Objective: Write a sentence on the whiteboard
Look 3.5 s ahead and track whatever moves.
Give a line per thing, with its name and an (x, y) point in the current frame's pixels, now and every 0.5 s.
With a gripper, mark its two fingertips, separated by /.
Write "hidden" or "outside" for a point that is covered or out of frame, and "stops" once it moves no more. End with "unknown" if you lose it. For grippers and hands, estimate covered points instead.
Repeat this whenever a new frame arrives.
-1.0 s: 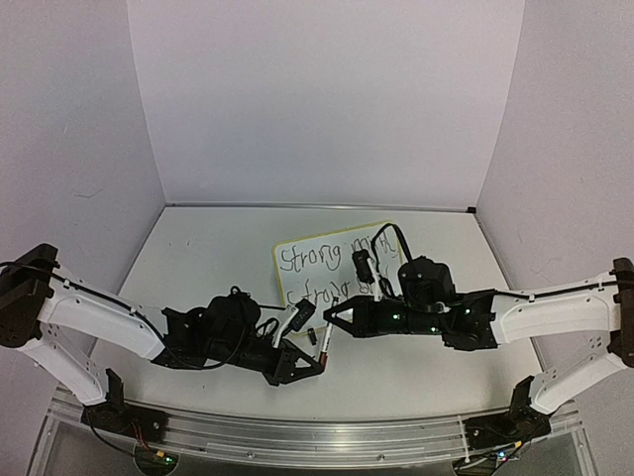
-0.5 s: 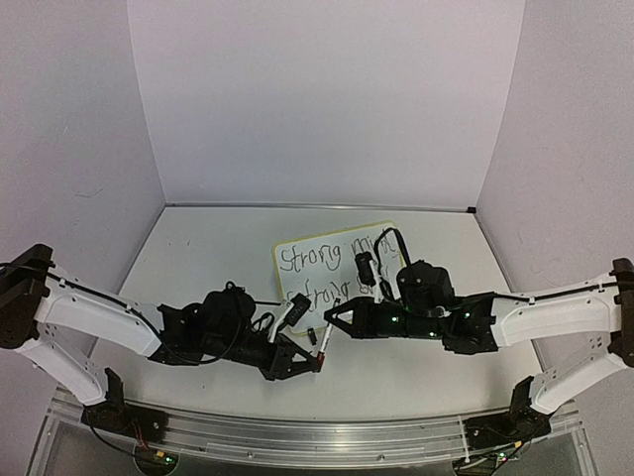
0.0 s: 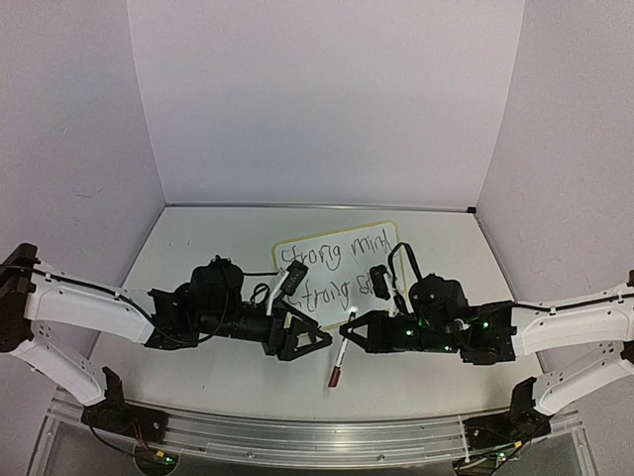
white marker with red cap: (343, 349) (337, 346) (331, 343) (256, 292) (235, 309) (225, 319) stops
left gripper: (331, 343)/(330, 337) (335, 346)/(334, 340) (339, 348)/(339, 343) (263, 295)/(263, 290) (242, 306)/(238, 294) (218, 298)/(211, 280) (182, 264)/(173, 241) (154, 247)/(145, 219)
right gripper: (340, 332)/(342, 327) (336, 327)/(338, 322) (333, 321)/(335, 316) (404, 288)/(399, 272) (426, 285)/(423, 269) (446, 279)/(446, 265) (465, 274)/(468, 256) (478, 277)/(482, 251)

